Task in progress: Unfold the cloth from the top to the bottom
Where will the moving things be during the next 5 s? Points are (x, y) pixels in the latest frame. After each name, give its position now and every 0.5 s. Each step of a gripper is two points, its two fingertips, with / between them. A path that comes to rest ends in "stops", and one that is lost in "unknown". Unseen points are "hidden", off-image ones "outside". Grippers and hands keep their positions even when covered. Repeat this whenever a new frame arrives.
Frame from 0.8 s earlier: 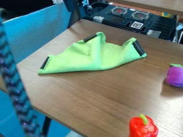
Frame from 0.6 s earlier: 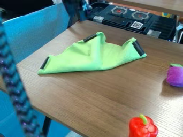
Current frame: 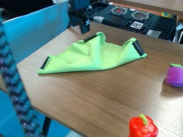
black robot gripper: (75, 26)/(85, 33) (81, 27)/(90, 36) (86, 29)/(94, 38) (87, 31)/(96, 40) (87, 34)/(95, 42) (90, 37)/(92, 39) (92, 35)/(95, 37) (94, 33)/(97, 35) (97, 31)/(99, 33) (104, 43)/(107, 45) (109, 55)/(111, 57)

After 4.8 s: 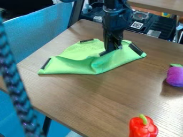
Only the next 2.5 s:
green cloth with black tape: (91, 58) (93, 60) (94, 63) (89, 71) (92, 73) (97, 83)
black robot gripper: (109, 50)/(112, 52) (109, 62)/(111, 64) (108, 73)/(111, 75) (110, 82)/(112, 84) (117, 89)/(120, 91) (116, 85)/(124, 95)

